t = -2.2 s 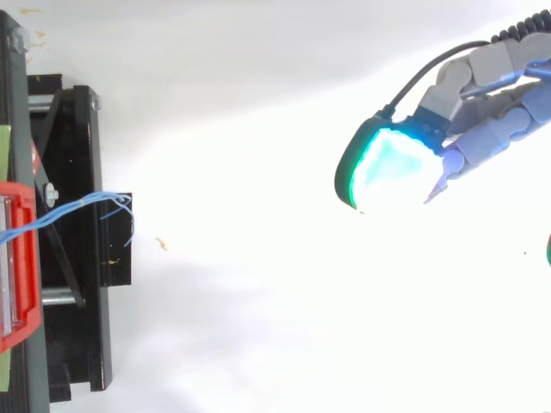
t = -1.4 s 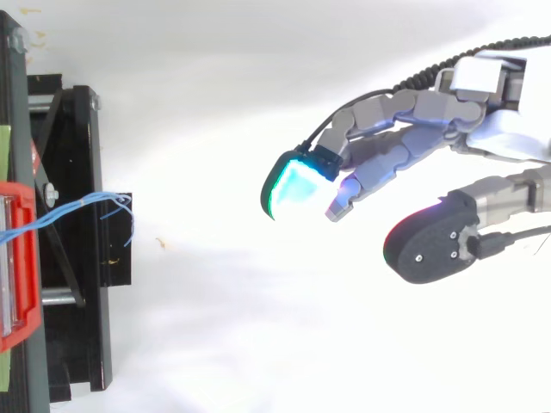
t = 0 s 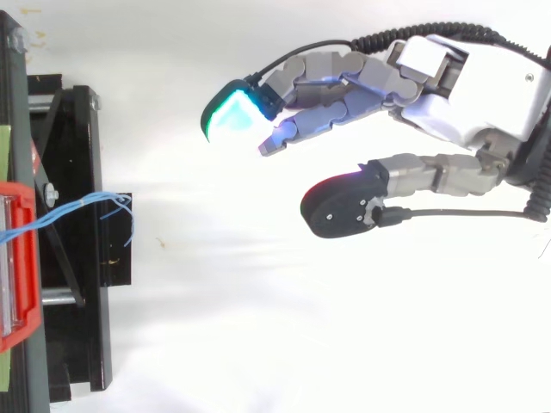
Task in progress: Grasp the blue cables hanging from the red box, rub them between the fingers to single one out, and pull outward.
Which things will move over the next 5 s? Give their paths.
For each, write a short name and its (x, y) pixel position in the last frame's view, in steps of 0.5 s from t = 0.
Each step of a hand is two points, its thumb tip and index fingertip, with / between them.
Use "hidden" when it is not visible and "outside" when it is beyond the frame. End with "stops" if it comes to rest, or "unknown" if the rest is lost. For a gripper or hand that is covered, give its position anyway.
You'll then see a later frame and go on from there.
blue cables: (79, 206) (79, 206) (79, 206) (79, 207) (79, 211) (82, 224) (84, 228) (84, 239) (87, 234) (88, 227) (89, 232)
robot hand: (300, 197)/(221, 151) (270, 205)/(208, 163) (186, 200)/(145, 174) (154, 218)/(102, 189) (129, 239)/(69, 209) (129, 269)/(78, 245) (124, 278)/(79, 258) (110, 291)/(79, 278) (106, 279)/(82, 270) (108, 265)/(89, 257) (109, 271)/(92, 266)

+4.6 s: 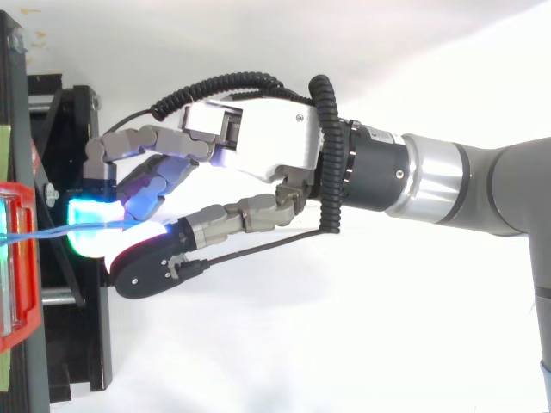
blue cables: (89, 226) (90, 234) (92, 235) (95, 231) (96, 225) (100, 213) (100, 214) (101, 216) stops
robot hand: (108, 263)/(90, 256) (109, 273)/(92, 268) (127, 271)/(108, 265) (134, 267)/(117, 261) (117, 265)/(101, 257) (108, 253)/(95, 245) (107, 252)/(97, 246) (105, 250)/(99, 246) (111, 263)/(105, 249) (101, 234)/(103, 248) (103, 242)/(104, 248)

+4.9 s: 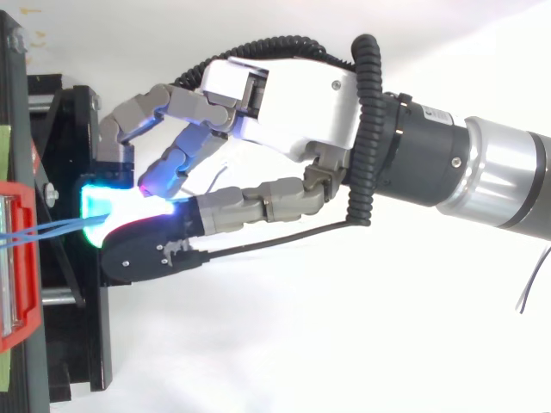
blue cables: (103, 218) (103, 218) (103, 218) (103, 218) (104, 219) (105, 219) (104, 219) (103, 219) (106, 223) (109, 228) (109, 229)
robot hand: (103, 243)/(104, 248) (103, 242)/(104, 249) (103, 241)/(103, 249) (109, 256)/(104, 250) (113, 264)/(105, 251) (106, 249)/(106, 251) (102, 235)/(105, 251) (99, 222)/(103, 251) (101, 236)/(102, 251) (108, 254)/(98, 251) (113, 261)/(99, 251)

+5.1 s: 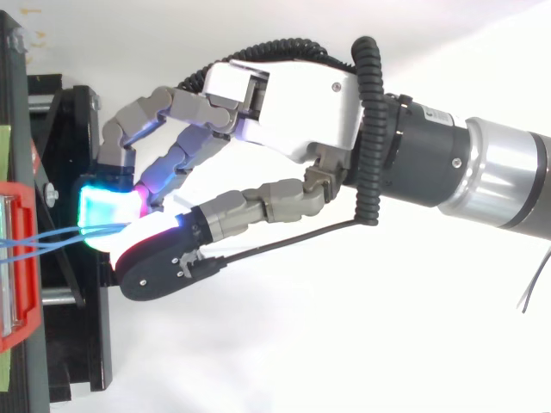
blue cables: (108, 229) (110, 242) (111, 256) (113, 260) (113, 259) (113, 259) (113, 261) (114, 263) (114, 265) (122, 271) (129, 277)
robot hand: (114, 262)/(100, 250) (115, 265)/(109, 265) (120, 280)/(116, 281) (127, 295)/(117, 283) (122, 292)/(115, 287) (116, 283)/(115, 287) (120, 291)/(114, 287) (124, 298)/(113, 287) (128, 305)/(112, 286) (142, 306)/(129, 290) (156, 307)/(147, 293)

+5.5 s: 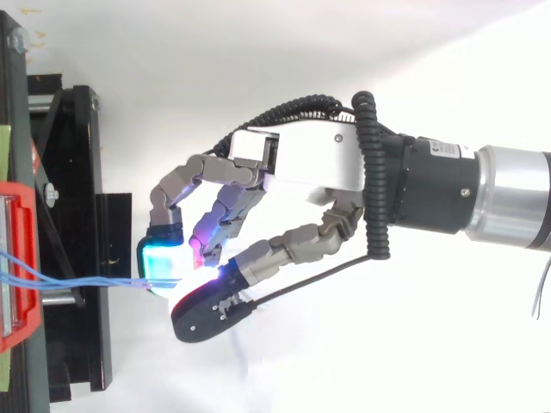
blue cables: (136, 283) (140, 279) (143, 281) (146, 285) (148, 288) (146, 288) (144, 287) (140, 286) (133, 282) (128, 282) (126, 286)
robot hand: (170, 308)/(164, 297) (160, 292)/(162, 295) (158, 292)/(160, 295) (158, 296)/(157, 296) (158, 299)/(154, 297) (156, 298)/(156, 297) (155, 297)/(157, 296) (154, 299)/(157, 298) (156, 298)/(159, 298) (165, 304)/(167, 305) (174, 313)/(174, 313)

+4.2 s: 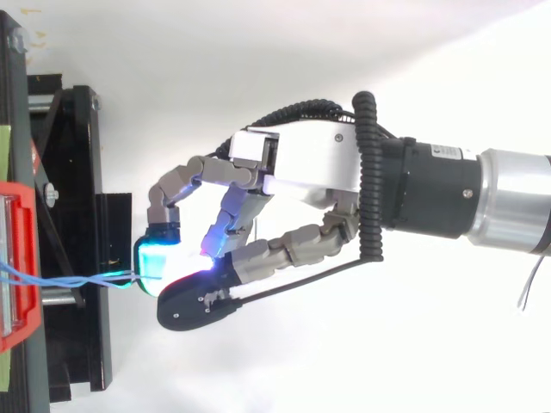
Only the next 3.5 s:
robot hand: (158, 296)/(161, 298) (170, 309)/(170, 310) (176, 315)/(176, 315) (182, 296)/(183, 303) stops

